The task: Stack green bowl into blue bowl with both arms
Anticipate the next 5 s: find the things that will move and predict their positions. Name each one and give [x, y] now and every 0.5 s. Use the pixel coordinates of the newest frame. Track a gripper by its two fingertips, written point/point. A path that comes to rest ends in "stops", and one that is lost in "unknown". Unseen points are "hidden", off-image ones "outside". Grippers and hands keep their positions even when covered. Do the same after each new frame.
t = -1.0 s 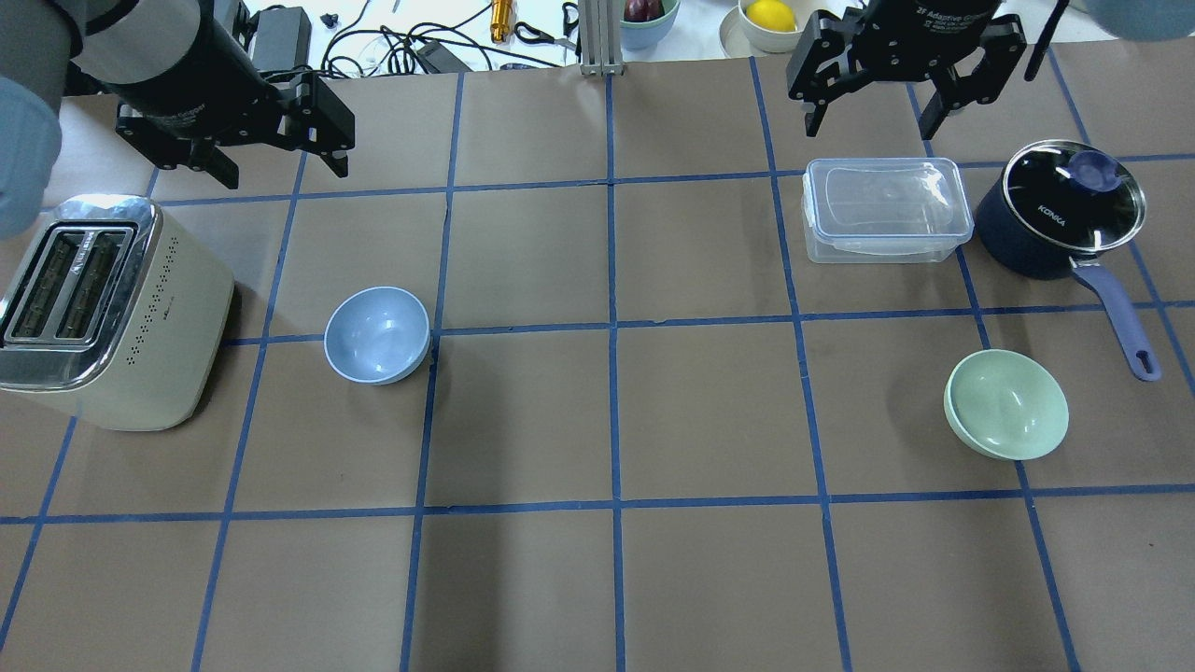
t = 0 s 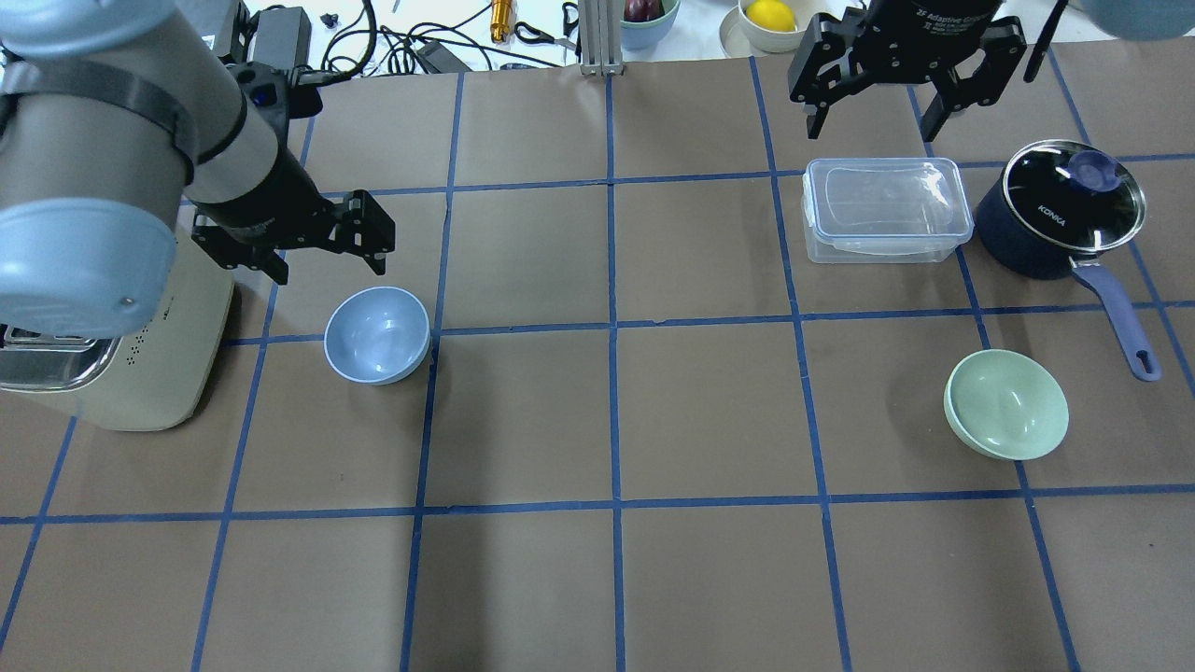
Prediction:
blue bowl: [377, 336] [377, 336] [384, 341] [406, 340] [452, 333] [541, 345] [621, 356] [613, 355] stops
green bowl: [1005, 403] [1005, 403] [1005, 403] [1005, 403] [1003, 402] [1000, 398] [990, 385] [920, 302] [743, 286] [635, 327] [617, 339]
robot's left gripper: [292, 275]/[380, 265] [374, 316]/[445, 305] [414, 355]/[468, 346] [448, 337]/[454, 336] [514, 313]/[518, 312] [631, 338]/[635, 337] [626, 313]/[653, 306] [492, 207]/[570, 193] [300, 185]/[392, 179] [262, 196]/[356, 189] [257, 198]/[352, 190]
robot's right gripper: [815, 132]/[919, 136] [888, 180]/[983, 180] [981, 271]/[1060, 268] [1013, 354]/[1085, 351] [1018, 389]/[1074, 383] [1038, 395]/[1053, 393] [1042, 382]/[1045, 382] [971, 302]/[974, 302] [796, 293]/[799, 294] [689, 331]/[692, 331] [667, 340]/[670, 340]

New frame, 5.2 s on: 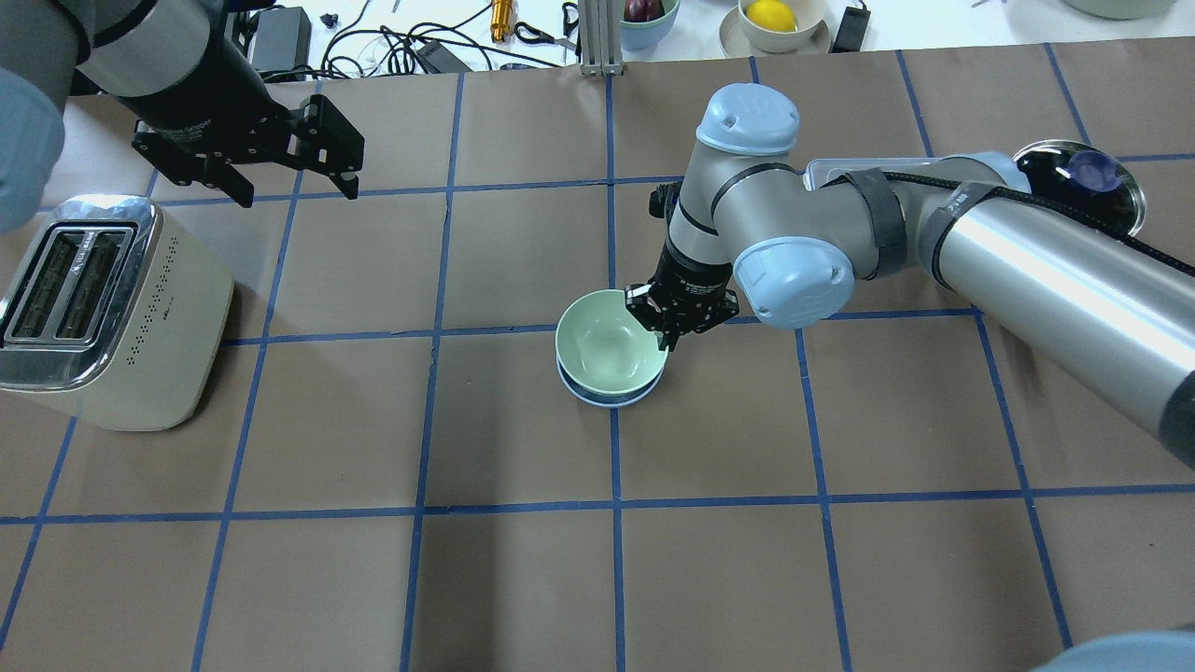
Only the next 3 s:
robot's right gripper: [663, 344]/[666, 344] [653, 326]/[683, 328] [706, 234]/[788, 242] [790, 158]/[890, 155] [792, 120]/[896, 114] [788, 108]/[892, 102] [787, 104]/[891, 103]

